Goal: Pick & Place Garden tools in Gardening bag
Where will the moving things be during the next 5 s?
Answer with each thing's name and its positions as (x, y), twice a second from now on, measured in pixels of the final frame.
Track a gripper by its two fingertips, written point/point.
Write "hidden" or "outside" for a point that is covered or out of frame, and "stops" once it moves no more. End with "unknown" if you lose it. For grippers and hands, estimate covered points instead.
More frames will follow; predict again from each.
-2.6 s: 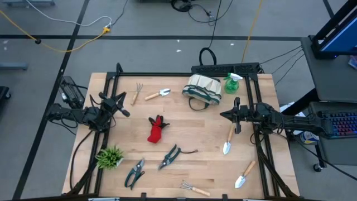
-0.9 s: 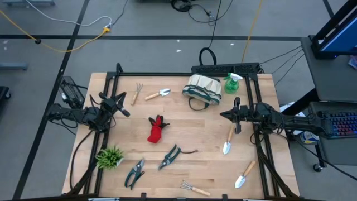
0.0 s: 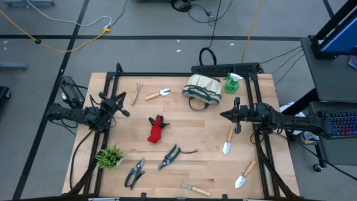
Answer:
robot's left gripper: (126, 92)/(126, 93) (126, 92)/(126, 93) (126, 92)/(126, 93) (128, 94)/(129, 95) (127, 93)/(128, 94) (130, 95)/(130, 96) (135, 103)/(136, 104) (136, 104)/(138, 109) stops

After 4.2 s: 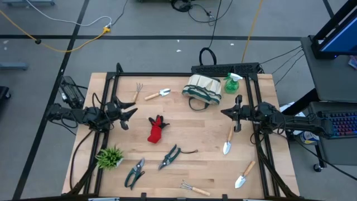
robot's left gripper: (136, 104)/(138, 109) (136, 104)/(138, 109) (136, 103)/(138, 109) (134, 101)/(136, 107) (133, 101)/(135, 106) (135, 101)/(137, 106) (139, 96)/(142, 101) (139, 89)/(142, 94) (139, 89)/(142, 93) (140, 91)/(143, 96) (143, 94)/(145, 100)
robot's right gripper: (221, 112)/(221, 112) (219, 114)/(219, 110) (215, 115)/(215, 108) (206, 113)/(207, 106) (208, 104)/(210, 98) (211, 102)/(214, 96) (213, 102)/(216, 96) (214, 101)/(216, 96) (215, 97)/(217, 94) (215, 93)/(215, 93) (209, 94)/(209, 94)

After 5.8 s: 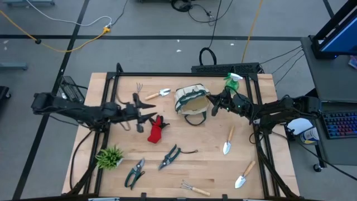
beige and green gardening bag: (192, 101) (192, 101) (192, 101) (192, 101) (192, 101) (192, 101) (193, 101) (193, 102) (192, 109) (190, 113) (191, 111)
robot's left gripper: (157, 106)/(158, 113) (172, 106)/(174, 112) (176, 107)/(179, 112) (176, 104)/(178, 109) (179, 103)/(182, 108) (179, 102)/(182, 107) (179, 101)/(182, 105) (179, 101)/(179, 102) (179, 104)/(179, 105) (177, 105)/(177, 105) (175, 97)/(176, 99)
robot's right gripper: (206, 95)/(206, 95) (206, 95)/(206, 95) (206, 95)/(206, 95) (206, 95)/(206, 95) (206, 95)/(206, 95) (206, 95)/(206, 95) (206, 97)/(206, 97) (204, 100)/(204, 100) (203, 108)/(203, 108) (203, 113)/(203, 113) (203, 111)/(203, 111)

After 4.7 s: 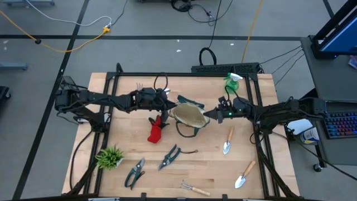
beige and green gardening bag: (190, 114) (191, 108) (192, 106) (193, 103) stops
wooden-handled trowel: (158, 94) (158, 94) (158, 94) (158, 94) (158, 94) (158, 94) (158, 94) (158, 93) (160, 89) (167, 89) (175, 93)
robot's left gripper: (177, 105)/(177, 105) (174, 94)/(175, 97) (170, 92)/(171, 95) (166, 90)/(168, 93) (159, 88)/(161, 91) (156, 93)/(158, 96) (155, 95)/(157, 98) (156, 95)/(157, 97) (158, 89)/(159, 91) (163, 88)/(164, 90) (170, 91)/(171, 93)
robot's right gripper: (203, 113)/(203, 113) (204, 109)/(204, 109) (205, 104)/(206, 103) (208, 98)/(209, 96) (209, 96)/(210, 93) (209, 96)/(210, 93) (209, 96)/(210, 93) (209, 96)/(210, 93) (209, 96)/(210, 93) (209, 96)/(210, 93) (210, 93)/(211, 89)

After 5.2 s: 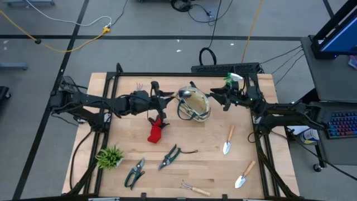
wooden-handled trowel: (178, 95) (185, 97) (190, 97) (194, 97) (195, 98) (195, 99) (196, 99) (197, 97) (196, 100) (192, 102) (191, 105)
robot's left gripper: (175, 93)/(175, 96) (182, 94)/(183, 96) (192, 94)/(192, 96) (193, 96)/(193, 98) (193, 95)/(193, 98) (190, 94)/(192, 99) (182, 94)/(184, 100) (171, 88)/(173, 94) (166, 82)/(169, 87) stops
robot's right gripper: (210, 93)/(210, 89) (208, 99)/(209, 94) (208, 103)/(208, 97) (207, 100)/(208, 97) (208, 98)/(208, 98) (207, 102)/(207, 102) (208, 100)/(208, 100) (211, 100)/(211, 100) (207, 101)/(207, 101) (198, 101)/(198, 101) (197, 106)/(197, 106)

